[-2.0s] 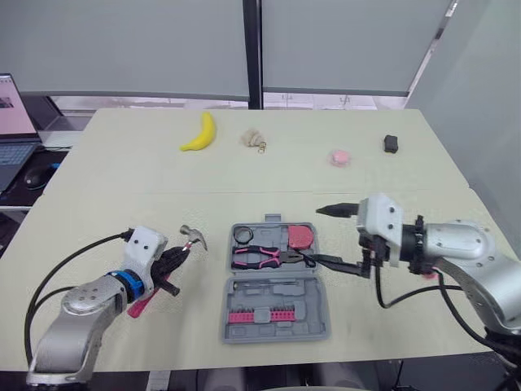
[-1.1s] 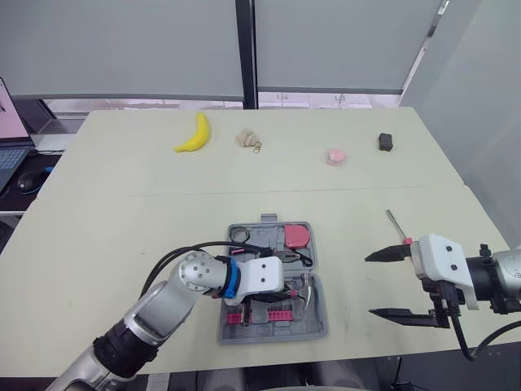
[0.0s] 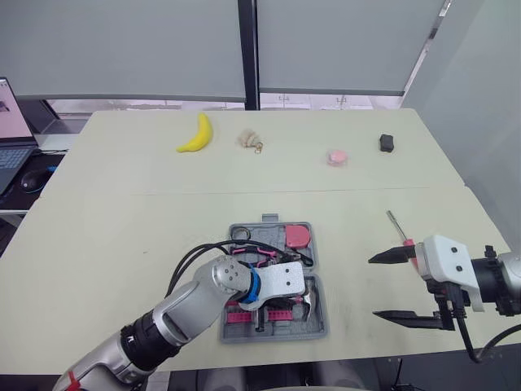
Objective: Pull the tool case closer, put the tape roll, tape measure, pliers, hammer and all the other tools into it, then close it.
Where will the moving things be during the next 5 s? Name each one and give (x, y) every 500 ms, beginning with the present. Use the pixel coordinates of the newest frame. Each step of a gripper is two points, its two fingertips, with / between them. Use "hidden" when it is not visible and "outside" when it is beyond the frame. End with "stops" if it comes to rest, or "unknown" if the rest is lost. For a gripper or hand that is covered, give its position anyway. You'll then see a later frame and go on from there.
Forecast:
left gripper: (294, 299)/(296, 304) (295, 300)/(297, 306) (285, 297)/(286, 303) (273, 295)/(274, 300) (270, 298)/(271, 303) (266, 290)/(267, 295) (232, 258)/(236, 261) (145, 280)/(170, 282) (98, 284)/(133, 288) (208, 226)/(224, 260) (265, 218)/(270, 267)
right gripper: (368, 261)/(372, 313) (368, 261)/(372, 312) (366, 257)/(369, 308) (364, 253)/(365, 303) (363, 254)/(364, 303) (364, 250)/(363, 299) (384, 234)/(372, 276) (449, 252)/(424, 277) (488, 262)/(454, 279) (450, 242)/(422, 260) (417, 240)/(396, 249)

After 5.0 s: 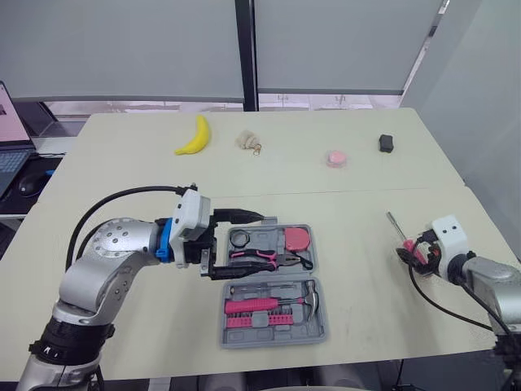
pink-handled screwdriver: (412, 248) (412, 248) (405, 255) (365, 269) (350, 269) (349, 268) (350, 268) (352, 268) (355, 264) (378, 271) (379, 277)
left gripper: (265, 218)/(270, 267) (273, 221)/(277, 270) (261, 233)/(262, 283) (250, 247)/(251, 296) (250, 254)/(248, 305) (250, 255)/(248, 307) (254, 258)/(252, 311) (260, 262)/(258, 315) (270, 264)/(268, 316) (274, 261)/(273, 313) (274, 255)/(272, 307)
right gripper: (417, 240)/(396, 249) (413, 243)/(405, 247) (406, 250)/(398, 254) (367, 262)/(359, 265) (351, 264)/(343, 267) (361, 252)/(340, 255) (359, 246)/(339, 259) (355, 247)/(340, 266) (355, 262)/(345, 268) (365, 267)/(362, 278) (376, 263)/(367, 277)

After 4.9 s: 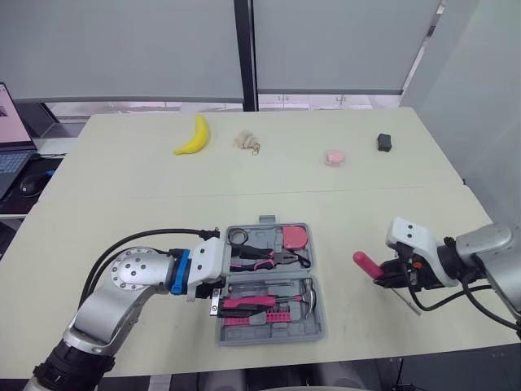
pink-handled screwdriver: (384, 280) (357, 266) (356, 265) (356, 265) (356, 265) (343, 284) (330, 302) (295, 323) (274, 331) stops
left gripper: (273, 256)/(270, 308) (280, 251)/(278, 303) (282, 253)/(282, 305) (266, 252)/(267, 302) (267, 245)/(268, 295) (238, 268)/(233, 319) (209, 291)/(199, 344) (190, 316)/(176, 372) (186, 324)/(171, 381) (187, 323)/(172, 380) (188, 320)/(174, 377)
right gripper: (381, 266)/(373, 282) (355, 252)/(345, 257) (353, 250)/(340, 259) (366, 249)/(346, 266) (362, 253)/(342, 266) (346, 273)/(333, 286) (330, 293)/(325, 306) (293, 318)/(290, 330) (271, 327)/(269, 337) (264, 324)/(261, 335) (259, 321)/(256, 331)

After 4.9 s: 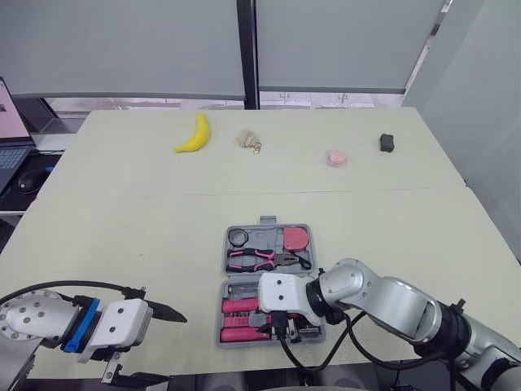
pink-handled hammer: (273, 301) (273, 301) (273, 301) (273, 301) (273, 301) (273, 301) (272, 307) (269, 316) (267, 321) stops
pink-handled screwdriver: (270, 332) (270, 332) (270, 332) (270, 332) (270, 332) (272, 332) (271, 338) (267, 348) (265, 355) stops
grey tool case: (273, 284) (273, 284) (273, 284) (273, 284) (273, 284) (274, 284) (273, 289) (270, 298) (268, 304) stops
black tape roll: (240, 237) (240, 237) (240, 237) (240, 237) (240, 237) (240, 237) (239, 241) (237, 247) (236, 251) stops
pink tape measure: (297, 239) (297, 239) (297, 239) (297, 239) (297, 239) (297, 239) (297, 242) (296, 248) (296, 252) stops
pink and black pliers: (264, 260) (264, 260) (264, 260) (264, 260) (264, 260) (264, 260) (263, 264) (260, 271) (259, 275) stops
left gripper: (187, 321)/(173, 378) (190, 316)/(178, 372) (196, 307)/(188, 351) (205, 292)/(203, 307) (219, 280)/(219, 283) (230, 276)/(230, 279) (231, 281)/(231, 283) (228, 289)/(228, 291) (226, 293)/(226, 296) stops
right gripper: (260, 321)/(256, 332) (258, 323)/(256, 330) (273, 313)/(272, 317) (315, 284)/(314, 288) (324, 271)/(323, 274) (314, 270)/(313, 273) (311, 275)/(310, 278) (310, 283)/(309, 286) (308, 288)/(308, 291) (308, 290)/(307, 292) (312, 290)/(312, 292)

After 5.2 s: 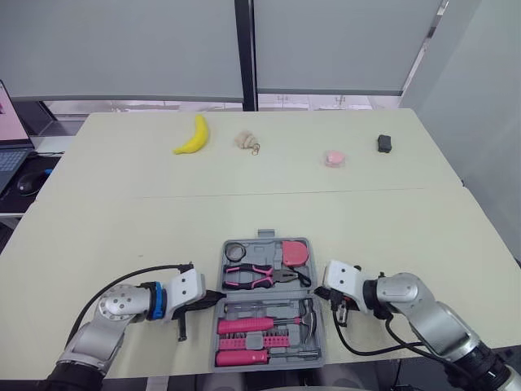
grey tool case: (268, 305) (268, 305) (268, 305) (268, 305) (268, 305) (268, 305) (265, 306) (263, 306) (260, 309) (260, 325) (264, 337)
black tape roll: (235, 252) (235, 252) (235, 252) (235, 252) (235, 252) (235, 252) (230, 254) (224, 256) (218, 263) hidden hidden
pink and black pliers: (259, 276) (259, 276) (259, 276) (259, 276) (259, 276) (259, 276) (256, 278) (253, 279) (250, 282) hidden hidden
left gripper: (226, 294)/(226, 297) (222, 309)/(221, 312) (255, 338)/(253, 342) (258, 340)/(256, 344) (259, 340)/(256, 345) (259, 340)/(256, 345) (257, 342)/(254, 346) (255, 343)/(252, 347) (250, 340)/(248, 345) (192, 335)/(192, 339) (185, 327)/(185, 332)
right gripper: (315, 289)/(314, 292) (345, 281)/(344, 284) (344, 281)/(342, 285) (344, 274)/(341, 280) (317, 257)/(315, 260) (295, 248)/(288, 253) (295, 242)/(287, 258) (296, 237)/(285, 262) (298, 242)/(287, 278) (305, 271)/(310, 322) (356, 304)/(366, 357)

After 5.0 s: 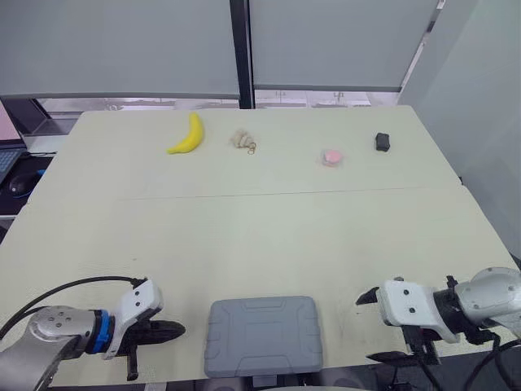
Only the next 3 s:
left gripper: (185, 327)/(185, 332) (204, 337)/(204, 341) (208, 340)/(208, 344) (210, 336)/(210, 340) stops
right gripper: (356, 304)/(366, 357) (326, 318)/(327, 332) (319, 319)/(319, 323) (319, 315)/(319, 319) (322, 309)/(322, 313) (319, 303)/(319, 307) (318, 300)/(318, 304)

